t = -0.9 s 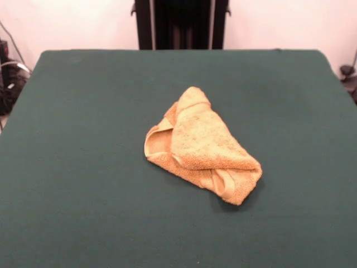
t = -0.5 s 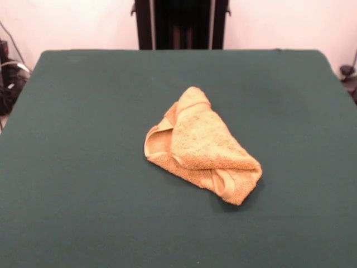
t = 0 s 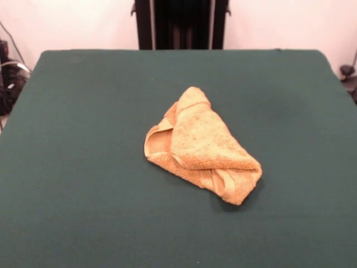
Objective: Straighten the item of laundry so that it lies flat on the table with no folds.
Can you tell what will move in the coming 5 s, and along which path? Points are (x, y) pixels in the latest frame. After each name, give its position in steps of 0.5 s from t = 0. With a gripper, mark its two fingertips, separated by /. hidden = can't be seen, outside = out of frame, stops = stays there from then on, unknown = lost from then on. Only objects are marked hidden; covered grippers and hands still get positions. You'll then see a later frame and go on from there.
red gripper with black fingers: outside outside outside outside (300, 96)/(308, 93) (306, 91)/(315, 88) (317, 90)/(326, 86) (320, 85)/(329, 81) (298, 92)/(307, 88) (278, 108)/(287, 104) (301, 111)/(310, 106)

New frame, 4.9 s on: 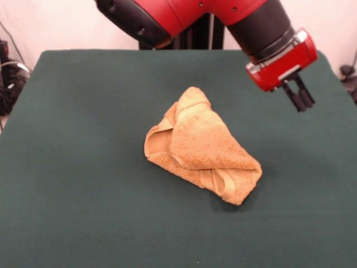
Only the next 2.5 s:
red gripper with black fingers: (302, 111)/(311, 106) (298, 112)/(307, 106) (297, 115)/(305, 109) (295, 119)/(304, 113) stops

